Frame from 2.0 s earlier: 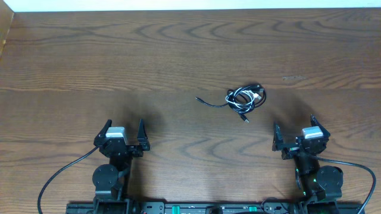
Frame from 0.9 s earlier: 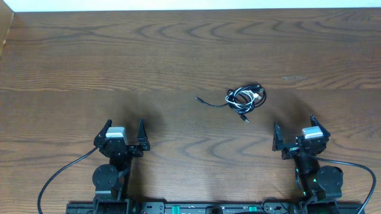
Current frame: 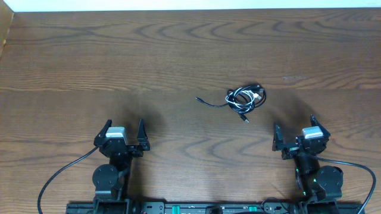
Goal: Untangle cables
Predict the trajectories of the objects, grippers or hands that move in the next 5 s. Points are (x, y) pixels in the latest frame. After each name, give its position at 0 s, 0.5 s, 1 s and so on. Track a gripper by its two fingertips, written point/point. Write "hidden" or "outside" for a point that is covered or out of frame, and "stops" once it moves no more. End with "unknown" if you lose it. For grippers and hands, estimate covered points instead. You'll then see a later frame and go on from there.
black USB cable: (243, 99) (243, 99) (243, 99) (243, 99) (243, 99) (243, 99) (243, 99) (243, 99) (243, 99) (243, 99) (233, 109)
white USB cable: (242, 98) (242, 98) (242, 98) (242, 98) (242, 98) (242, 98) (242, 98) (242, 98) (242, 98) (242, 98) (234, 107)
robot's left gripper: (112, 121)/(142, 121) (112, 121)/(142, 121) (112, 121)/(142, 121) (113, 121)/(142, 121) (116, 127)/(144, 126) (116, 127)/(145, 126) (127, 126)/(154, 123) (133, 125)/(159, 123) (136, 102)/(162, 101) (139, 113)/(164, 109) (152, 115)/(178, 116)
robot's right gripper: (275, 123)/(308, 117) (275, 123)/(308, 117) (275, 123)/(308, 117) (275, 123)/(308, 117) (278, 122)/(311, 118) (281, 120)/(314, 119) (279, 121)/(311, 121) (268, 110)/(299, 105) (262, 98)/(283, 104) (249, 99)/(262, 109) (246, 112)/(246, 112)

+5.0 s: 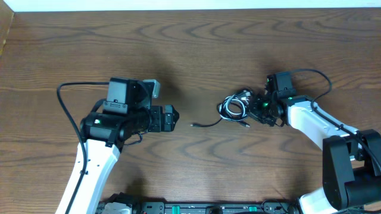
black USB cable: (233, 109) (215, 122) (215, 122) (215, 122) (213, 123) (211, 124) (209, 124) (208, 124) (205, 124) (209, 127) (213, 130)
white USB cable: (234, 107) (216, 121) (216, 122) (216, 122) (214, 123) (213, 123) (211, 123) (208, 125) (206, 125) (210, 129) (214, 131)
robot's left gripper: (152, 115)/(178, 116) (172, 117)/(196, 121) (192, 121)/(211, 126) (198, 121)/(215, 127) (200, 128)/(217, 133) (205, 131)/(221, 136) (204, 126)/(220, 133) (211, 125)/(215, 127) (201, 117)/(202, 118) (212, 113)/(213, 113) (213, 113)/(214, 114)
robot's right gripper: (246, 112)/(246, 112) (229, 121)/(229, 121) (228, 122)/(228, 122) (228, 122)/(228, 122) (218, 118)/(218, 118) (212, 117)/(212, 117) (212, 117)/(212, 117) (212, 117)/(212, 117) (212, 118)/(225, 119) (216, 119)/(225, 120) (218, 130)/(228, 129)

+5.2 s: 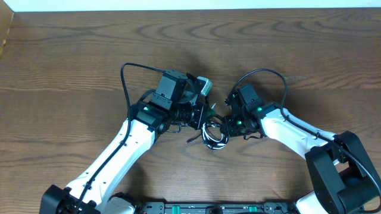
black USB cable: (213, 130) (216, 123) (217, 115) (213, 113) (205, 117) (198, 120) (196, 121) (193, 121) stops
white USB cable: (214, 131) (216, 126) (216, 118) (211, 112) (206, 116) (200, 120) (198, 121) (196, 121) stops
robot's left gripper: (213, 113)/(214, 113) (212, 115)/(213, 115) (172, 111)/(173, 111) (162, 105)/(163, 105) (147, 109)/(168, 104) (164, 110)/(178, 109) (195, 116)/(206, 117) (202, 123)/(213, 125) (202, 123)/(213, 125) (202, 124)/(213, 126) (193, 123)/(205, 124)
robot's right gripper: (221, 130)/(230, 129) (229, 131)/(229, 131) (250, 125)/(250, 125) (253, 124)/(253, 124) (254, 124)/(254, 124) (247, 125)/(247, 125) (241, 130)/(241, 130) (238, 124)/(238, 124) (237, 124)/(247, 124) (232, 125)/(245, 123) (230, 126)/(239, 124)

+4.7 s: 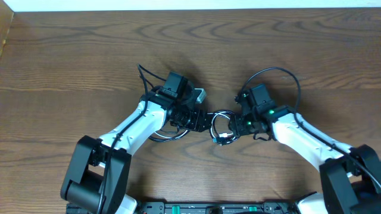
black USB cable: (193, 121) (189, 120) (187, 120) (184, 120) (183, 120) (183, 121) (183, 120) (182, 120) (183, 119) (185, 116) (190, 117)
white USB cable: (195, 121) (192, 121) (189, 121) (186, 121) (185, 122) (185, 122) (185, 122) (184, 122) (185, 121) (188, 116) (193, 117)
robot's left gripper: (199, 124)/(211, 126) (192, 124)/(204, 125) (194, 125)/(209, 125) (192, 127)/(206, 128) (190, 124)/(205, 126) (193, 128)/(208, 132) (197, 119)/(212, 123) (198, 121)/(207, 123) (198, 118)/(199, 119) (199, 122)/(200, 122) (208, 123)/(208, 123)
robot's right gripper: (229, 127)/(243, 124) (234, 123)/(235, 123) (228, 127)/(228, 127) (225, 126)/(225, 126) (221, 126)/(221, 126) (220, 126)/(220, 126) (219, 128)/(219, 128) (218, 129)/(218, 129) (221, 131)/(231, 131) (223, 122)/(235, 121) (217, 120)/(228, 119)

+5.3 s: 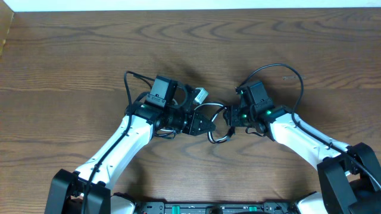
black USB cable: (193, 117) (204, 117) (210, 119) (207, 119) (206, 120) (206, 120) (206, 120) (207, 119) stops
white USB cable: (196, 118) (210, 121) (213, 120) (210, 121) (209, 121) (209, 121) (209, 121) (210, 121) stops
robot's left gripper: (214, 128)/(215, 128) (208, 127)/(209, 127) (198, 120)/(199, 120) (200, 128)/(206, 130) (204, 122)/(216, 126) (211, 127)/(222, 132) (214, 124)/(225, 127) (215, 124)/(227, 126) (227, 129)/(234, 131) stops
robot's right gripper: (225, 115)/(237, 115) (248, 126)/(263, 129) (250, 119)/(267, 123) (240, 121)/(254, 121) (242, 124)/(256, 125) (246, 123)/(260, 124) (246, 124)/(260, 126) (247, 125)/(261, 127) (247, 126)/(261, 128) (253, 130)/(266, 132) (252, 128)/(263, 130)

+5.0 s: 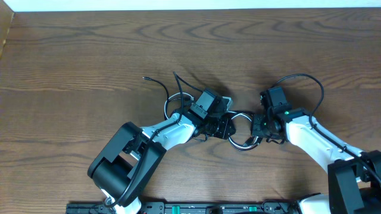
robot's left gripper: (227, 130)/(235, 132) (226, 130)/(235, 132) (215, 122)/(225, 123) (220, 119)/(230, 121) (227, 121)/(231, 122) (224, 125)/(225, 125) (222, 129)/(223, 129) (216, 125)/(225, 127) (220, 122)/(229, 125) (228, 124)/(236, 127) (230, 128)/(231, 128)
robot's right gripper: (252, 128)/(263, 130) (249, 129)/(251, 130) stops

